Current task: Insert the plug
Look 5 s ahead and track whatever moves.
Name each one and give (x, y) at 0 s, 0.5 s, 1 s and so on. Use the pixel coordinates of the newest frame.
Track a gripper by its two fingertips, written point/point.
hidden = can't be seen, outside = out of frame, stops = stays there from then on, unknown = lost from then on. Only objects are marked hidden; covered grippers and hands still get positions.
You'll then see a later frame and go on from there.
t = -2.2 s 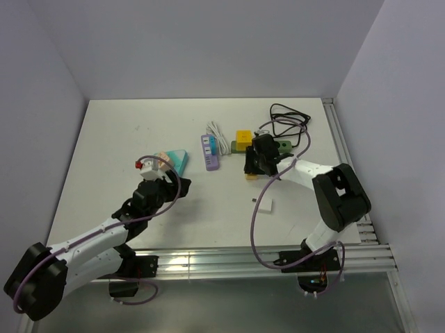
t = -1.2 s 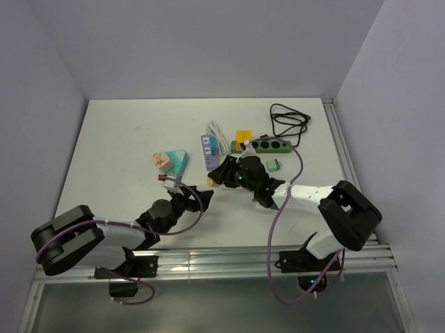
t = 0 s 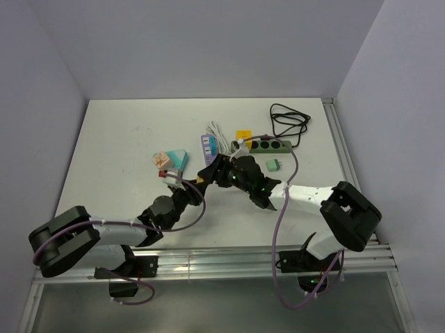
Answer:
small pale yellow plug: (202, 179) (201, 177) (199, 174) (194, 171) (194, 168) (194, 167) (190, 167) (185, 168) (187, 167) (183, 167) (193, 166)
yellow cube socket: (243, 140) (243, 140) (243, 140) (243, 140) (243, 140) (243, 140) (229, 154) (212, 172) (205, 181) (208, 182) (210, 181)
green power strip: (261, 147) (261, 147) (261, 147) (261, 147) (261, 147) (261, 147) (247, 156) (229, 167) (220, 176) (222, 178) (224, 178)
purple power strip with blue plug: (210, 152) (210, 152) (210, 152) (210, 152) (210, 152) (210, 152) (205, 152) (200, 152) stops
robot's left gripper: (201, 180)/(207, 181) (197, 179)/(203, 181) (198, 173)/(203, 174) (191, 171)/(197, 172) (192, 170)/(198, 170) (190, 169)/(197, 169) (191, 170)/(198, 171) (184, 170)/(190, 170) (177, 169)/(182, 168) (178, 168)/(184, 167) (188, 166)/(194, 168)
robot's right gripper: (199, 173)/(210, 175) (212, 154)/(228, 156) (223, 157)/(240, 157) (224, 158)/(242, 158) (230, 138)/(250, 139) (236, 138)/(255, 138) (238, 147)/(253, 146) (210, 169)/(224, 164) (191, 190)/(209, 180) (210, 173)/(229, 167) (220, 170)/(239, 166)

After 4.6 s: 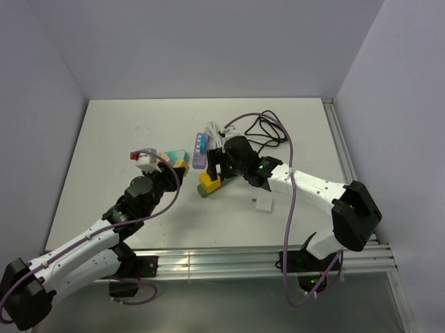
small pale yellow plug: (181, 166) (196, 166) (202, 165) (205, 167) (208, 169) (210, 170) (211, 169) (210, 170) (208, 173) stops
robot's left gripper: (177, 167)/(183, 167) (193, 166)/(198, 169) (199, 165)/(204, 169) (206, 171)/(211, 176) stops
robot's right gripper: (208, 172)/(227, 166) (222, 166)/(241, 162) (223, 167)/(241, 164) (224, 167)/(242, 164) (225, 167)/(242, 164) (225, 167)/(241, 165) (227, 166)/(227, 166) (210, 163)/(210, 163) (204, 165)/(204, 165) (206, 166)/(206, 166) (206, 170)/(206, 170)

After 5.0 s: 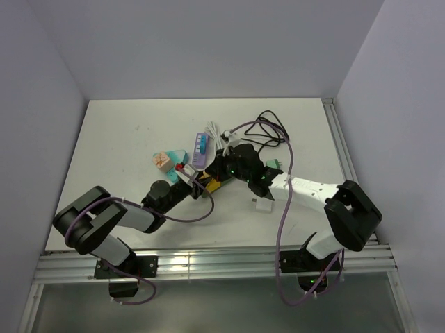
small pale yellow plug: (208, 173) (208, 173) (210, 173) (210, 173) (207, 174) (195, 179) (190, 180) stops
yellow cube socket: (211, 181) (211, 181) (211, 181) (211, 181) (208, 182) (196, 187) (192, 188) stops
green power strip: (225, 178) (225, 178) (225, 178) (225, 178) (224, 179) (214, 184) stops
robot's left gripper: (207, 172)/(211, 177) (205, 171)/(213, 178) (199, 162)/(215, 176) (194, 169)/(211, 177) (183, 178)/(201, 181) (170, 180)/(188, 178) (172, 182)/(190, 180) (172, 189)/(192, 185) (184, 196)/(205, 194) (185, 196)/(206, 194) (184, 202)/(207, 198)
robot's right gripper: (206, 170)/(206, 170) (209, 170)/(209, 170) (210, 160)/(210, 160) (228, 159)/(228, 159) (223, 178)/(223, 178) (200, 186)/(200, 186) (219, 179)/(231, 177) (231, 174)/(251, 174) (230, 156)/(245, 156) (230, 162)/(232, 162) (229, 163)/(230, 163)

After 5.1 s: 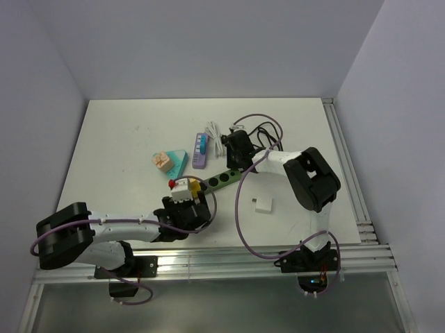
small pale yellow plug: (192, 183) (190, 178) (190, 157) (191, 151) stops
yellow cube socket: (193, 189) (192, 186) (192, 166) (193, 159) stops
white charger plug: (263, 205) (263, 205) (263, 205) (263, 207) (263, 207) (263, 207) (263, 207) (261, 207) (238, 199) (230, 189) (228, 187)
robot's left gripper: (182, 207)/(205, 203) (180, 203)/(200, 200) (180, 181)/(192, 178) (178, 174)/(191, 171) (184, 189)/(205, 189) (224, 198)/(244, 208) (250, 202)/(268, 217) (255, 207)/(265, 216) (237, 203)/(247, 210) (222, 192)/(230, 195) (222, 193)/(228, 196)
robot's right gripper: (229, 163)/(230, 163) (228, 164)/(228, 164) (228, 172)/(228, 172) (222, 180)/(222, 180) (242, 169)/(252, 169) (262, 164)/(281, 172) (267, 165)/(286, 174) (270, 163)/(288, 173) (264, 167)/(283, 175) (244, 173)/(262, 175) (229, 170)/(242, 178)

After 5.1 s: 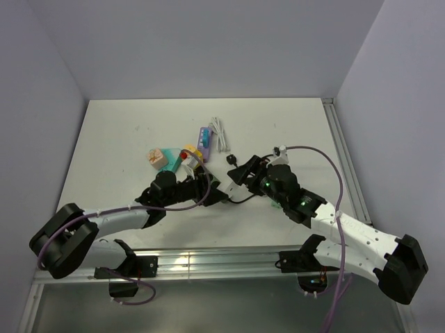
white charger plug: (228, 187) (222, 186) (221, 186) (221, 184) (222, 180) (226, 171) (226, 170) (227, 172) (226, 173) (226, 174) (221, 174)
robot's left gripper: (222, 192)/(227, 195) (215, 189)/(221, 193) (216, 188)/(223, 193) (217, 184)/(224, 190) (207, 178)/(220, 190) (199, 177)/(214, 195) (211, 176)/(225, 193) (219, 174)/(230, 187) (220, 174)/(227, 182) (220, 174)/(227, 182) (222, 178)/(226, 182)
robot's right gripper: (229, 172)/(243, 179) (226, 170)/(241, 179) (221, 175)/(233, 182) (222, 179)/(227, 182) (224, 180)/(230, 185) (226, 169)/(233, 174) (226, 165)/(233, 171) (227, 166)/(233, 172) (226, 167)/(232, 173) stops

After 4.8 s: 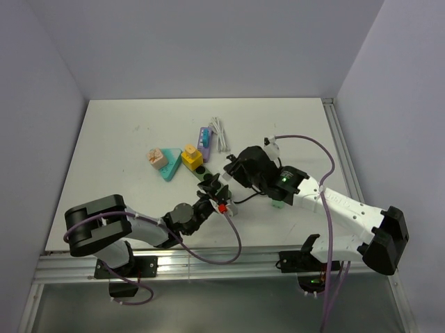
white charger plug: (226, 175) (215, 174) (213, 168) (216, 174) (218, 179) (217, 179) (196, 159) (200, 165) (204, 168) (206, 167) (208, 168)
robot's left gripper: (220, 174)/(228, 184) (223, 179)/(229, 187) (217, 173)/(231, 194) (210, 172)/(226, 192) (215, 172)/(222, 181) (216, 172)/(222, 179) (193, 158)/(201, 163) (195, 165)/(202, 169) (199, 168)/(206, 171) (203, 171)/(209, 175) (205, 169)/(211, 173)
robot's right gripper: (225, 168)/(232, 174) (211, 177)/(217, 182) (214, 166)/(220, 172) (219, 168)/(226, 173) (217, 175)/(224, 180) (213, 169)/(228, 180) (231, 156)/(246, 167) (235, 158)/(249, 166) (232, 162)/(247, 168) stops

